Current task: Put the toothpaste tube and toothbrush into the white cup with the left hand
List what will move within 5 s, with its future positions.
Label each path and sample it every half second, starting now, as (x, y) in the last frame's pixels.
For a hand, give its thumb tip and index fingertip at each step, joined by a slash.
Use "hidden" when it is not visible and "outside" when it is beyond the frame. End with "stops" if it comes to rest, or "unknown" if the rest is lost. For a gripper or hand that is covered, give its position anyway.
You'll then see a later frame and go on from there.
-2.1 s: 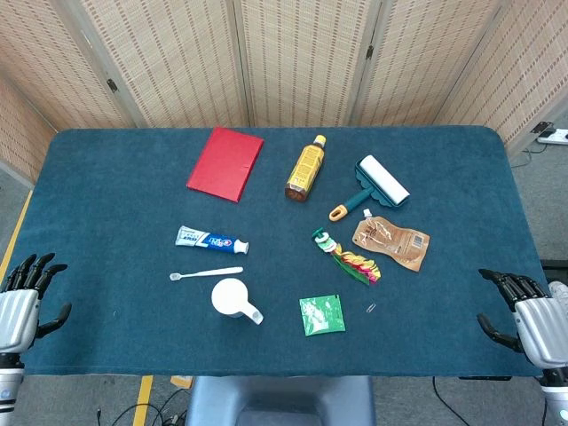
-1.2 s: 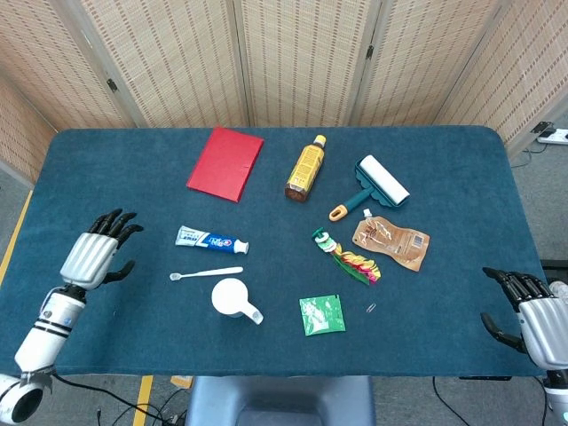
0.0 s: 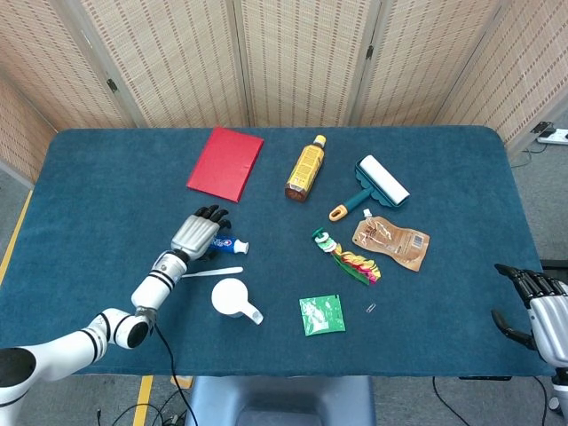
blue and white toothpaste tube: (211, 241) (211, 241) (215, 240) (220, 235) (217, 229) (193, 230) (180, 234) (180, 234) (180, 234) (180, 234) (182, 230)
left robot hand: (213, 254)/(231, 225) (219, 255)/(232, 231) (223, 254)/(234, 230) (222, 246)/(230, 220) (214, 237)/(217, 210) (184, 234)/(189, 212) (167, 242)/(177, 208) (179, 247)/(193, 217) (186, 245)/(196, 222) (186, 244)/(194, 223) (188, 240)/(195, 220)

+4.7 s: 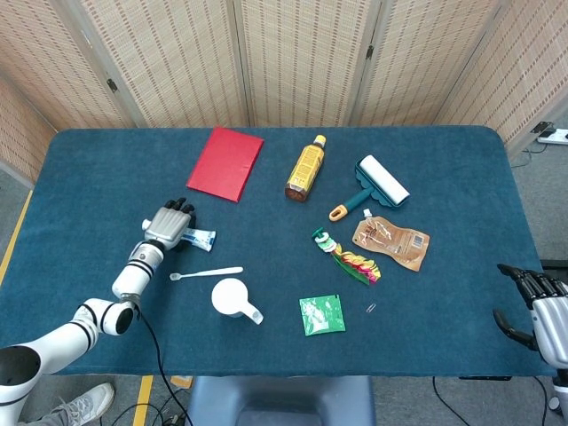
blue and white toothpaste tube: (180, 233) (184, 228) (200, 233) (216, 249) (224, 271) (225, 285) (227, 292) (226, 296) (219, 293) stops
left robot hand: (186, 243)/(193, 223) (189, 238)/(195, 217) (198, 243)/(201, 217) (211, 258)/(215, 233) (218, 280)/(228, 257) (219, 296)/(231, 270) (221, 304)/(232, 280) (220, 306)/(232, 284) (215, 302)/(238, 266) (186, 265)/(201, 224) (184, 264)/(197, 234)

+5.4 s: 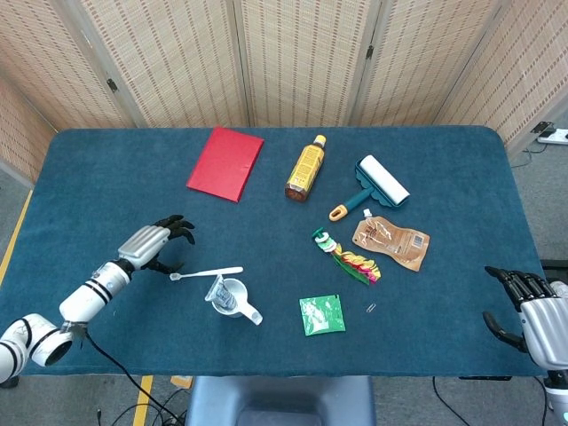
white toothbrush: (207, 272) (207, 272) (207, 271) (204, 264) (200, 254) stops
left robot hand: (183, 263)/(193, 243) (202, 278)/(216, 255) (209, 281)/(224, 258) (208, 275)/(221, 254) (208, 267)/(217, 249) (213, 269)/(222, 251) (217, 269)/(225, 255) (219, 269)/(225, 257) (218, 270)/(225, 257) (219, 270)/(225, 257) (222, 267)/(228, 254)
right robot hand: (485, 312)/(485, 267) (487, 311)/(488, 266) (489, 311)/(490, 266) (491, 311)/(493, 266) (493, 311)/(494, 266) (495, 312)/(497, 267) (496, 312)/(499, 267) stops

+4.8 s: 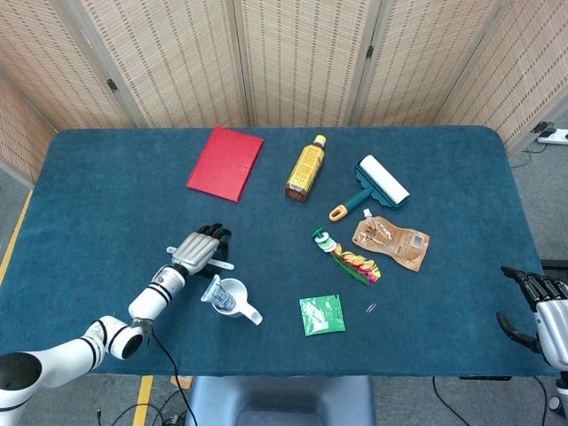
white toothbrush: (201, 259) (207, 253) (219, 251) (231, 250) (212, 246) (197, 242) (206, 236) (208, 236) (217, 226) stops
left robot hand: (220, 270)/(225, 257) (225, 262)/(231, 249) (240, 257)/(242, 246) (242, 252)/(244, 241) (221, 245)/(222, 233) (203, 237)/(202, 227) (208, 228)/(205, 219) (204, 230)/(202, 218) (190, 229)/(187, 208) (197, 227)/(206, 216) (223, 233)/(233, 237)

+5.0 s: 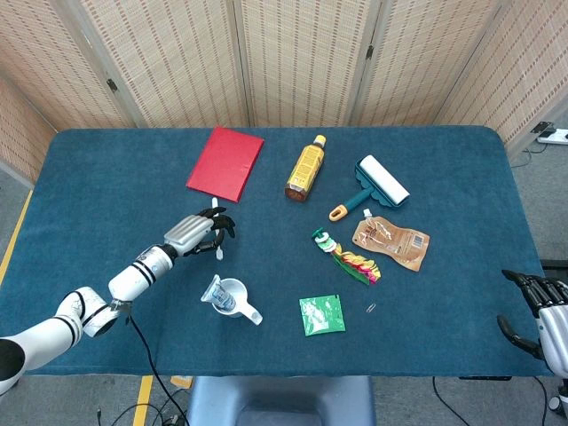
white toothbrush: (217, 228) (217, 228) (211, 228) (187, 233) (170, 241) (166, 245) stops
left robot hand: (223, 233)/(233, 237) (225, 241)/(234, 238) (214, 231)/(218, 229) (186, 232)/(187, 226) (161, 237)/(162, 231) (153, 247)/(156, 236) (159, 250)/(166, 232) (165, 245)/(176, 229) (163, 246)/(173, 230) (161, 250)/(168, 238) (161, 250)/(166, 239)

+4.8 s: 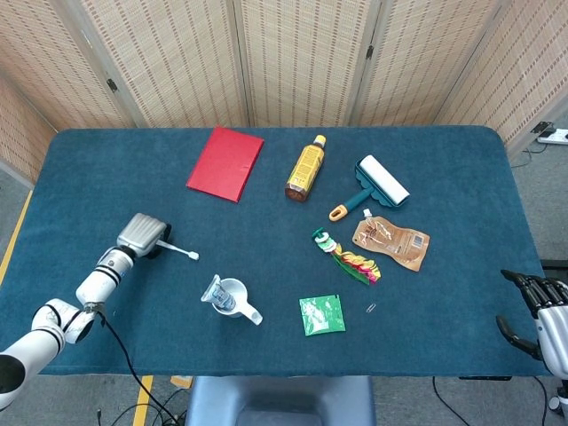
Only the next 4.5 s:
blue and white toothpaste tube: (219, 295) (219, 295) (219, 295) (219, 295) (219, 295) (230, 302) (235, 304) stops
white toothbrush: (166, 245) (166, 246) (167, 246) (174, 243) (199, 252) (231, 278) (241, 286) (244, 291) stops
left robot hand: (161, 249)/(166, 239) (161, 250)/(166, 239) (162, 249)/(166, 239) (172, 248)/(174, 238) (197, 261)/(198, 250) (229, 286)/(233, 273) (236, 295)/(240, 281) (235, 295)/(236, 281) (209, 269)/(216, 252) (191, 249)/(202, 231)

